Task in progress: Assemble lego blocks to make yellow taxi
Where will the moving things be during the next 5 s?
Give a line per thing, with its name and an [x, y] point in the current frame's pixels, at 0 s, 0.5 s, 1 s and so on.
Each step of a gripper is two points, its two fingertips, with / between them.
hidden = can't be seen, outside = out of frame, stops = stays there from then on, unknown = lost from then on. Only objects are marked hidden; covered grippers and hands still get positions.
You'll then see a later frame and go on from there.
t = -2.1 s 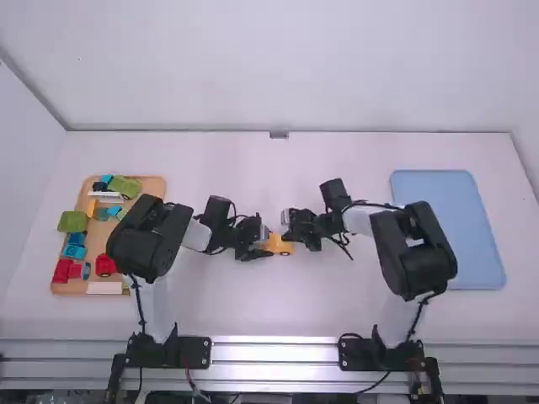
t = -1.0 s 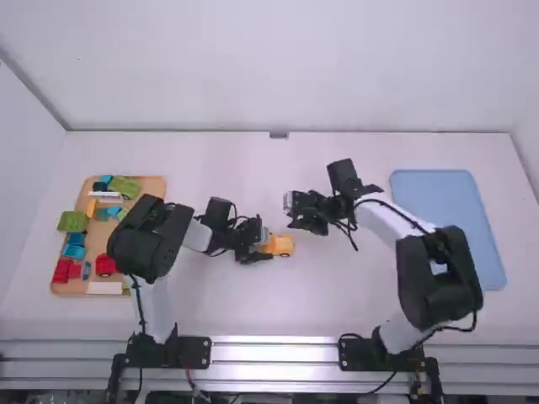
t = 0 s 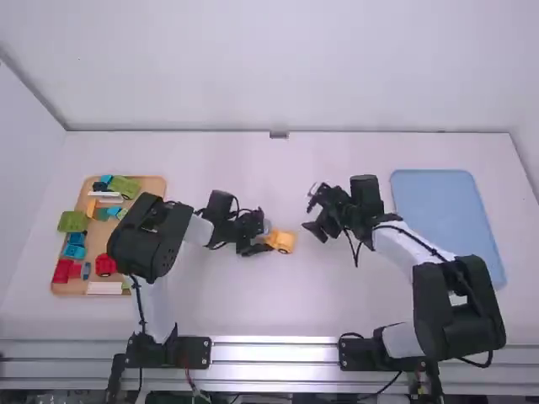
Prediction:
robot's left gripper: [271, 228]/[272, 248] [270, 226]/[273, 247] [265, 219]/[274, 247] [239, 213]/[258, 239] [166, 213]/[204, 215] [118, 234]/[157, 216] [119, 227]/[155, 212] [134, 222]/[161, 222] [140, 231]/[157, 230] [138, 236]/[154, 234] [142, 238]/[155, 237]
robot's right gripper: [303, 224]/[320, 197] [304, 224]/[322, 197] [304, 224]/[322, 197] [304, 219]/[321, 192] [302, 210]/[321, 183] [300, 206]/[320, 179] [299, 204]/[320, 178] [299, 198]/[320, 172] stops

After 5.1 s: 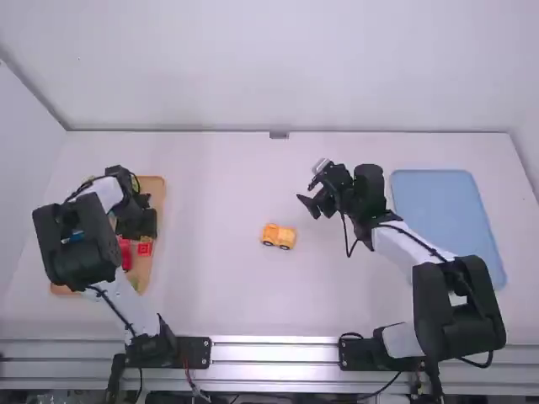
yellow lego block: [146, 235] [146, 235] [146, 235] [146, 235] [146, 235] [146, 235] [146, 235] [145, 234] hidden hidden [243, 183]
robot's left gripper: [142, 238]/[156, 237] [143, 238]/[155, 237] [141, 239]/[155, 237] [141, 239]/[157, 236] [140, 238]/[153, 235] [139, 240]/[152, 237] [138, 241]/[151, 239] [141, 240]/[151, 239] [129, 224]/[139, 221] [182, 193]/[192, 197] [242, 184]/[246, 192]
robot's right gripper: [298, 194]/[321, 169] [298, 194]/[321, 169] [298, 194]/[321, 169] [298, 193]/[321, 169] [298, 193]/[321, 168] [297, 193]/[320, 168] [297, 193]/[320, 168] [297, 193]/[320, 169] [294, 192]/[316, 167] [282, 188]/[299, 158] [265, 188]/[262, 161]

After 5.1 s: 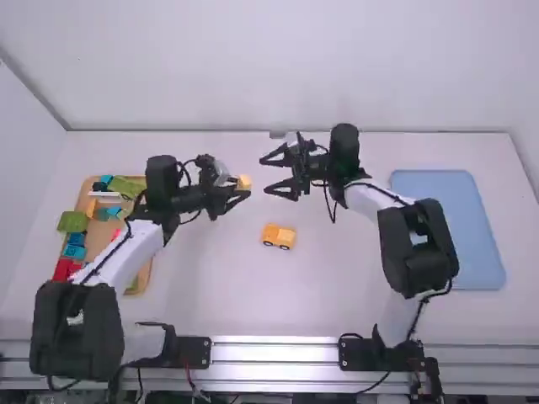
yellow lego block: [243, 183] [254, 181] [262, 182] [262, 179] [264, 171] [291, 168] hidden hidden hidden [245, 233] [244, 234]
robot's left gripper: [246, 183]/[250, 192] [256, 181]/[259, 190] [263, 183]/[265, 193] [263, 181]/[265, 191] [259, 174]/[268, 201] [238, 178]/[259, 195] [201, 175]/[233, 186] [144, 178]/[188, 183] [114, 216]/[161, 210] stops
robot's right gripper: [264, 189]/[259, 162] [260, 194]/[253, 171] [257, 189]/[253, 176] [258, 185]/[256, 177] [261, 172]/[260, 162] [287, 161]/[293, 157] [290, 186]/[298, 181] [256, 181]/[262, 173] [235, 221]/[237, 213] [237, 233]/[239, 225] [236, 237]/[240, 221]

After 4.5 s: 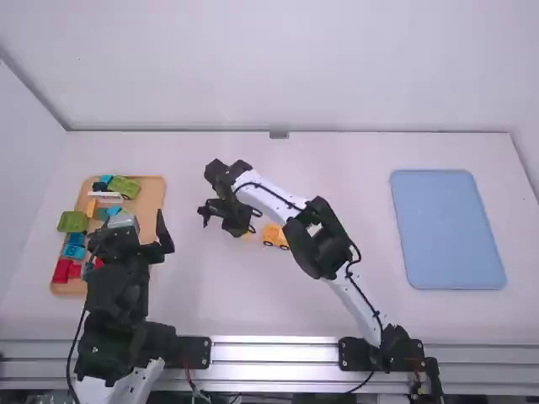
robot's left gripper: [113, 218]/[159, 211] [113, 218]/[159, 211] [115, 219]/[161, 212] [152, 199]/[193, 202] [187, 171]/[221, 183] [184, 167]/[218, 179] [181, 173]/[216, 185] [211, 185]/[234, 212] [229, 197]/[239, 228] [240, 211]/[241, 242] [246, 215]/[246, 245]
robot's right gripper: [237, 233]/[239, 225] [237, 239]/[240, 221] [231, 218]/[238, 190] [237, 171]/[252, 143] [249, 155]/[270, 131] [246, 158]/[267, 136] [260, 174]/[284, 153] [304, 200]/[334, 178] [321, 220]/[350, 194] [321, 218]/[350, 192] [317, 216]/[345, 190]

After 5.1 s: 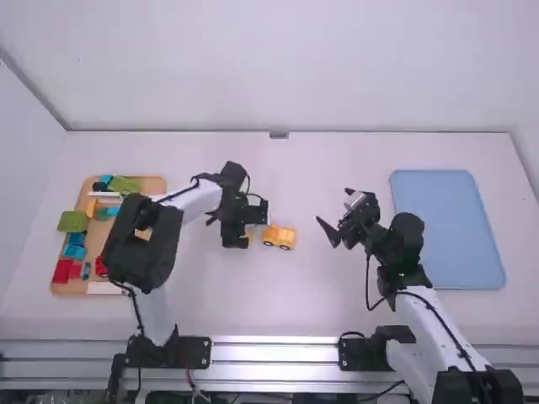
robot's left gripper: [246, 218]/[246, 247] [243, 226]/[244, 249] [242, 228]/[243, 240] [245, 224]/[247, 242] [247, 230]/[248, 243] [244, 229]/[247, 238] [239, 231]/[246, 234] [231, 239]/[238, 233] [245, 239]/[246, 231] [246, 252]/[247, 222] [233, 228]/[246, 199]

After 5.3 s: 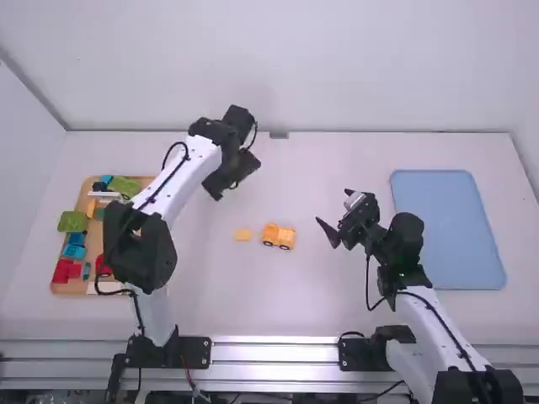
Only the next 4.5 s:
robot's left gripper: [219, 193]/[247, 172] [210, 180]/[244, 174] [232, 180]/[257, 199] [242, 207]/[239, 237] [246, 211]/[238, 243] [238, 212]/[239, 244] [239, 205]/[241, 237] [240, 212]/[243, 242] [247, 224]/[248, 246] [241, 223]/[243, 243]
robot's right gripper: [317, 217]/[344, 190] [317, 216]/[344, 190] [310, 219]/[336, 191] [313, 217]/[340, 189] [313, 216]/[340, 188] [311, 216]/[338, 187] [308, 210]/[334, 182] [305, 208]/[330, 179] stops

